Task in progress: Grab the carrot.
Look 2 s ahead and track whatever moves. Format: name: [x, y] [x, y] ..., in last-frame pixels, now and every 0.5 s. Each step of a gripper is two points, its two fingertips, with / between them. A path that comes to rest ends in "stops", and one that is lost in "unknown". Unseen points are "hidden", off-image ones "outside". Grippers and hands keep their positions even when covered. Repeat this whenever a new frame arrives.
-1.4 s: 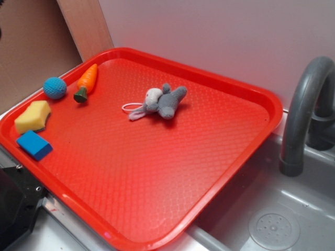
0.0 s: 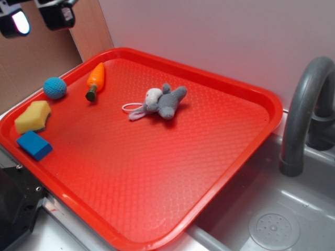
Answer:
blue dimpled ball: [54, 88] [54, 88] [56, 88] [64, 86] [69, 82]
robot's right gripper: [22, 35]/[58, 30] [40, 50]/[75, 43] [65, 71]/[97, 66] [89, 86]/[118, 83] [94, 88]/[116, 90]

